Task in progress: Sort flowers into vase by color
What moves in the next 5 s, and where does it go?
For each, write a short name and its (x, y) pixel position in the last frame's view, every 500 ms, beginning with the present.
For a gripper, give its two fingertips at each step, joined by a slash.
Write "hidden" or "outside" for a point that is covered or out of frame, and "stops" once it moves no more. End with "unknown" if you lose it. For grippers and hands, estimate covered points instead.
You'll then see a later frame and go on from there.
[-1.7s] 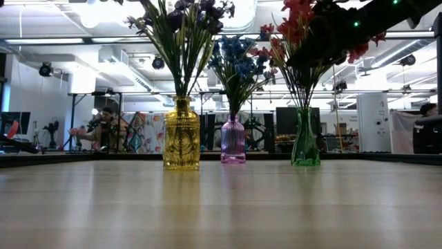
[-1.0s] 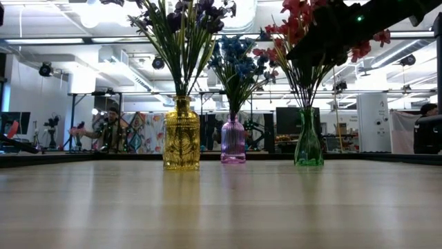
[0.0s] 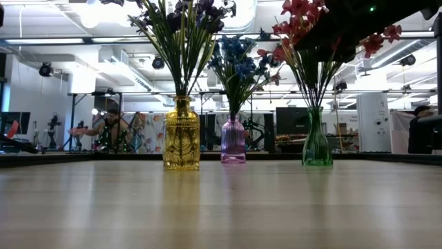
red flower sprig: (343, 64) (341, 61) (339, 58) (336, 57) (335, 58) stops
robot's right gripper: (294, 48)/(302, 60) (292, 36)/(300, 48) (291, 38)/(299, 50) (288, 49)/(296, 60) (292, 54)/(294, 58) (294, 59)/(295, 56) (293, 57)/(296, 58) (293, 58)/(296, 60) (293, 57)/(295, 58) (295, 62)/(298, 62) (295, 62)/(297, 61)

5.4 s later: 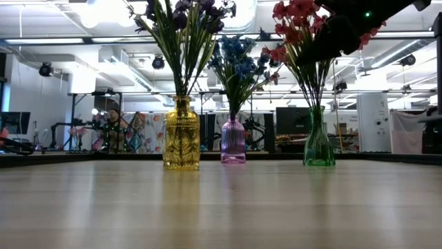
robot's right gripper: (295, 63)/(296, 60) (295, 63)/(296, 60) (296, 64)/(296, 60) (296, 64)/(296, 60) (295, 64)/(298, 60) (293, 58)/(297, 55) (294, 50)/(302, 52) (304, 59)/(305, 60) (321, 77)/(311, 67) (336, 88)/(318, 72) (357, 98)/(331, 81)

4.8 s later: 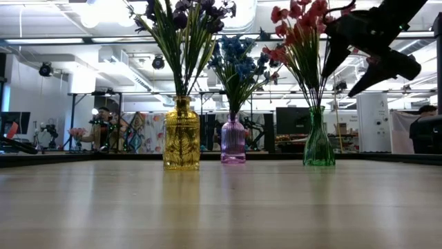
red flower sprig: (338, 59) (341, 59) (343, 55) (341, 51) (341, 50) (338, 41) (335, 16) (332, 8) (329, 6) hidden hidden
robot's right gripper: (348, 95)/(325, 78) (365, 100)/(334, 84) (372, 101)/(338, 86) (367, 98)/(335, 83) (369, 101)/(335, 85) (360, 87)/(333, 70) (350, 58)/(329, 40) (345, 36)/(330, 17) (318, 12)/outside outside outside

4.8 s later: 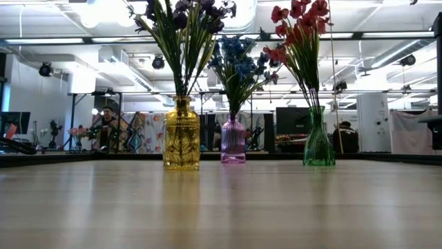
red flower sprig: hidden hidden hidden (242, 7) hidden hidden hidden hidden hidden (137, 17) hidden

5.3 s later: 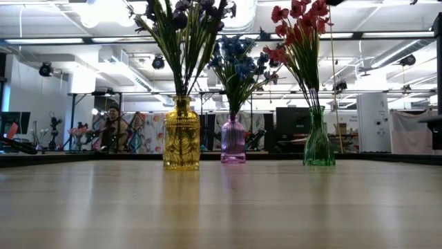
red flower sprig: (221, 10) (225, 15) (229, 16) (231, 17) (233, 17) (254, 10) (302, 15) (333, 24) (346, 21) (349, 14) (351, 14)

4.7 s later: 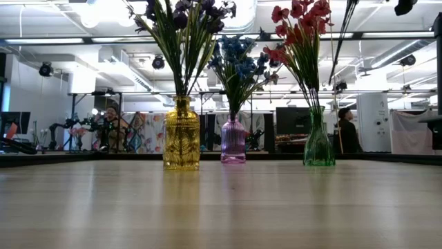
red flower sprig: (349, 12) (353, 14) (352, 15) (347, 17) (344, 19) (341, 22) (338, 24) (335, 28) (336, 28) (335, 36) (334, 44)
robot's right gripper: outside (346, 3)/(347, 4) (344, 0)/(344, 1) (339, 3)/(339, 4) (335, 6)/(335, 7) (331, 13)/(332, 14) (328, 17)/(328, 17) (324, 20)/(325, 21) (322, 20)/(326, 24) (320, 30)/(329, 36) (321, 45)/(330, 51)

